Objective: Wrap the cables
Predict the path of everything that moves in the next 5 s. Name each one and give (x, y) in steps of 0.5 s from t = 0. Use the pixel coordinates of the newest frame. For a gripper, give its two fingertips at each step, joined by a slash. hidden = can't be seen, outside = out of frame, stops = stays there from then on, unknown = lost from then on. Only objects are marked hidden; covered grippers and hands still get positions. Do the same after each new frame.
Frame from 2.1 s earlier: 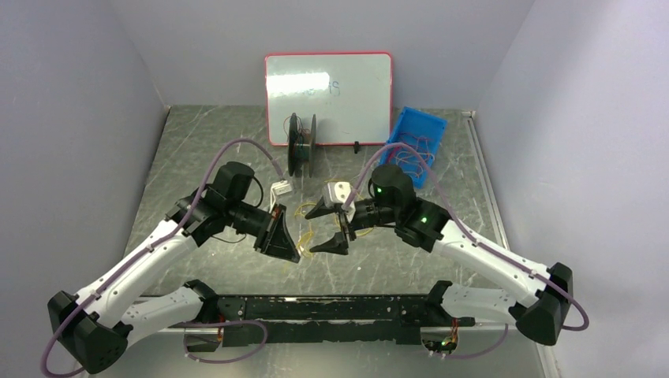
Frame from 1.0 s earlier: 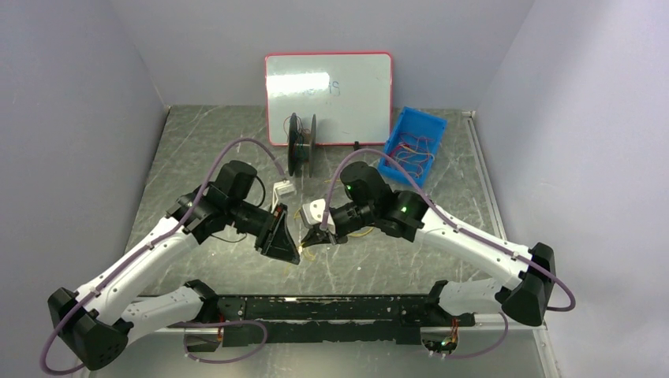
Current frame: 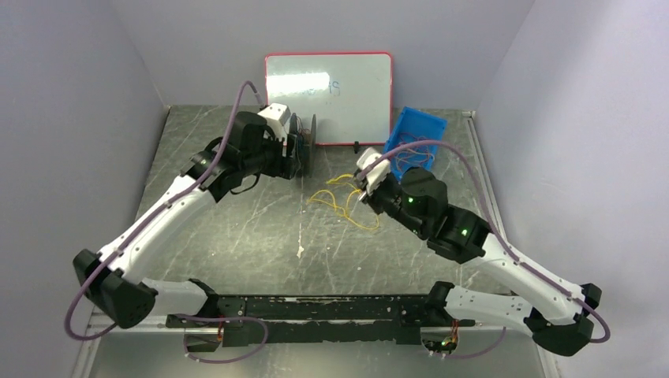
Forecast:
black spool: (302, 145) (302, 145) (302, 145) (302, 146) (304, 150) (304, 179) (302, 203) (307, 210) stops
yellow cable: (344, 203) (377, 190) (396, 201) (383, 208) (376, 212) (369, 218) (364, 229) (361, 238) (356, 236) stops
robot's left gripper: (276, 158)/(298, 164) (277, 150)/(295, 152) (285, 147)/(298, 149) (287, 145)/(290, 145) (287, 145)/(288, 145) (287, 171)/(288, 171) (286, 192)/(287, 192) (292, 200)/(293, 200) (294, 201)/(296, 202) (294, 203)/(300, 206) (295, 204)/(304, 209)
robot's right gripper: (357, 178)/(357, 178) (421, 123)/(421, 123) (393, 141)/(393, 141) (385, 148)/(385, 148) (381, 153)/(381, 153) (363, 162)/(363, 162) (347, 176)/(347, 176) (336, 185)/(336, 185) (332, 185)/(332, 185) (329, 190)/(329, 190) (320, 191)/(320, 191)

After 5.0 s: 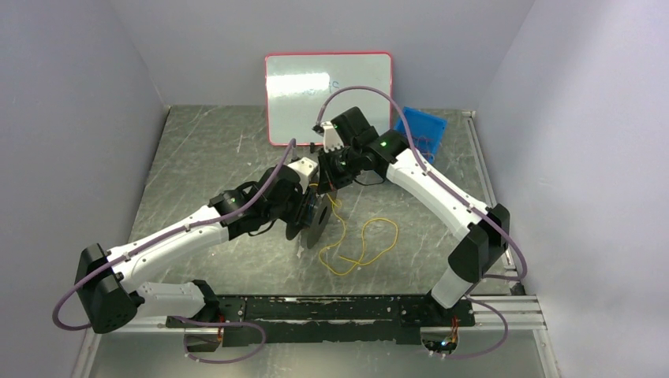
black spool: (309, 213) (310, 213) (312, 214) (314, 214) (314, 216) (313, 217) (307, 215) (297, 213) (297, 214) (296, 210) (295, 206)
yellow cable: (352, 237) (352, 238) (352, 238) (352, 238) (352, 238) (352, 238) (349, 238) (346, 237) (346, 237) (348, 222) (351, 205)
robot's left gripper: (295, 204)/(304, 209) (296, 204)/(304, 209) (297, 206)/(302, 208) (299, 207)/(300, 208) (300, 208)/(301, 209) (299, 205)/(300, 206) (291, 201)/(292, 202) (283, 200)/(284, 200) (283, 200)/(283, 200) (280, 194)/(281, 195) (277, 190)/(278, 191)
robot's right gripper: (319, 192)/(319, 192) (317, 198)/(317, 198) (316, 200)/(316, 200) (317, 201)/(317, 201) (314, 204)/(321, 200) (333, 188)/(348, 182) (344, 212)/(360, 207) (335, 228)/(349, 225) (326, 233)/(337, 231) (331, 217)/(331, 217) (356, 172)/(356, 172)

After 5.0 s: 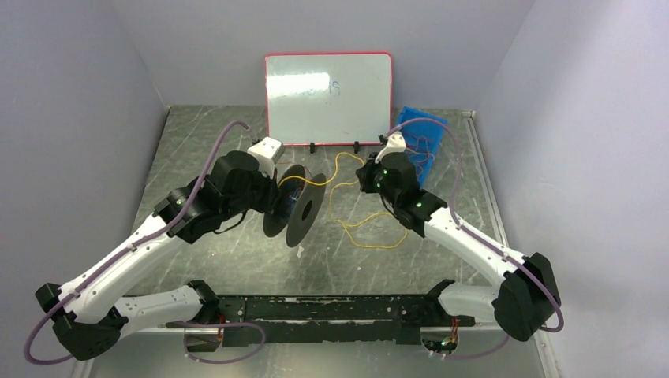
black spool: (295, 206) (297, 210) (300, 208) (301, 195) (302, 185) (300, 183) (298, 177) (292, 169) (286, 176) (286, 189) (286, 201)
yellow cable: (351, 204) (351, 210) (347, 216) (341, 216) (336, 215) (335, 213) (333, 214) (327, 220) (309, 239) (307, 224) (305, 209)
robot's left gripper: (277, 191)/(278, 192) (276, 198)/(277, 199) (280, 192)/(281, 192) (279, 178)/(280, 178) (277, 172)/(278, 172) (274, 170)/(275, 170) (272, 167)/(273, 167) (266, 157)/(267, 157) (269, 163)/(270, 163) (267, 183)/(268, 183) (270, 192)/(271, 192)
robot's right gripper: (359, 171)/(359, 171) (368, 173)/(368, 173) (359, 202)/(359, 202) (331, 225)/(334, 224) (321, 236)/(327, 233) (325, 252)/(332, 248) (322, 262)/(326, 259) (317, 275)/(317, 275) (301, 294)/(301, 294) (294, 270)/(294, 270) (300, 224)/(300, 224)

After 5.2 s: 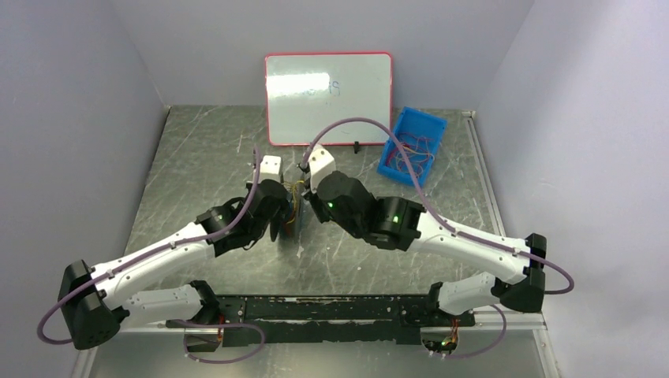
black spool: (285, 207) (292, 216) (293, 207) (294, 201) (292, 196) (292, 192) (292, 189) (289, 186) (281, 180) (276, 168) (271, 165)
yellow cable: (304, 203) (312, 194) (318, 198) (316, 200) (315, 201) (313, 200) (309, 196) (305, 194) (302, 197) (294, 212) (281, 227)
robot's left gripper: (273, 196)/(274, 196) (278, 203)/(279, 203) (272, 192)/(273, 192) (271, 183)/(272, 184) (270, 177)/(270, 177) (269, 172)/(269, 173) (267, 169)/(268, 169) (263, 168)/(264, 169) (254, 163)/(255, 164) (249, 153)/(250, 153) (248, 147)/(249, 147)
robot's right gripper: (311, 193)/(311, 193) (322, 169)/(322, 169) (333, 187)/(333, 187) (328, 220)/(335, 215) (334, 217)/(347, 209) (335, 232)/(347, 224) (308, 228)/(319, 221) (300, 221)/(305, 218) (310, 237)/(310, 237) (298, 259)/(298, 259) (282, 294)/(282, 294)

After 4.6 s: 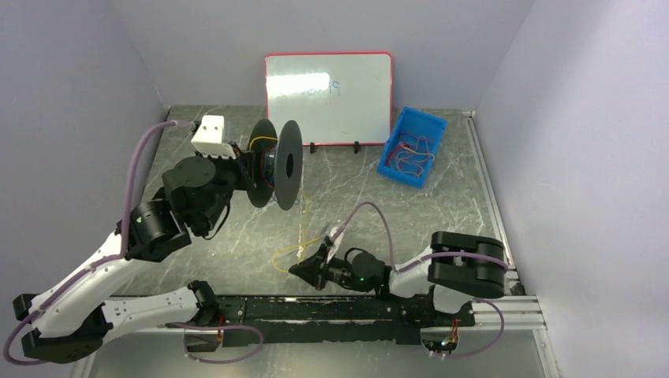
black spool: (275, 164) (273, 168) (277, 181) (278, 200) (282, 204) (287, 205) (292, 207) (293, 203) (294, 186) (295, 170) (298, 167)
yellow cable: (291, 217) (281, 228) (283, 228) (285, 221) (291, 210) (297, 199) (303, 189) (303, 189) (304, 183) (302, 170) (305, 170)
robot's left gripper: (250, 151)/(251, 151) (250, 146)/(251, 146) (260, 158)/(261, 158) (264, 177)/(265, 177) (270, 183)/(270, 184) (278, 189)/(278, 189) (280, 186)/(281, 186) (278, 176)/(279, 176) (273, 160)/(274, 161) (272, 144)/(272, 145) (273, 141)/(274, 142)
robot's right gripper: (290, 268)/(290, 268) (283, 296)/(283, 296) (276, 295)/(276, 295) (287, 263)/(287, 263) (315, 201)/(315, 201) (338, 168)/(338, 168) (334, 183)/(334, 183) (334, 201)/(338, 198) (335, 208)/(346, 199) (337, 222)/(350, 211) (332, 226)/(345, 210)

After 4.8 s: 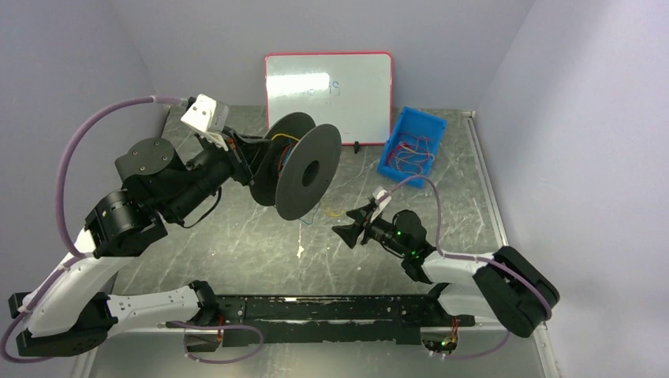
black spool: (296, 166) (302, 169) (302, 170) (301, 169) (289, 159) (285, 156) (295, 164) (296, 184) (293, 206) (294, 217) (297, 221)
yellow cable: (304, 169) (307, 171) (307, 172) (307, 172) (305, 191) (297, 206) (297, 205) (296, 213) (296, 224) (300, 217) (304, 214)
robot's left gripper: (271, 140)/(272, 140) (277, 142)/(278, 142) (276, 141)/(277, 142) (275, 142)/(276, 143) (261, 132)/(262, 132) (262, 126)/(263, 126) (280, 131)/(281, 131) (282, 163)/(283, 163) (281, 182)/(282, 182) (286, 192)/(286, 192) (287, 194)/(288, 194)
robot's right gripper: (333, 226)/(346, 213) (328, 224)/(341, 208) (321, 224)/(332, 208) (322, 214)/(322, 214) (320, 252)/(320, 252) (301, 280)/(301, 280) (270, 287)/(270, 287) (271, 265)/(271, 265) (291, 243)/(291, 243) (325, 205)/(325, 205) (331, 184)/(331, 184)

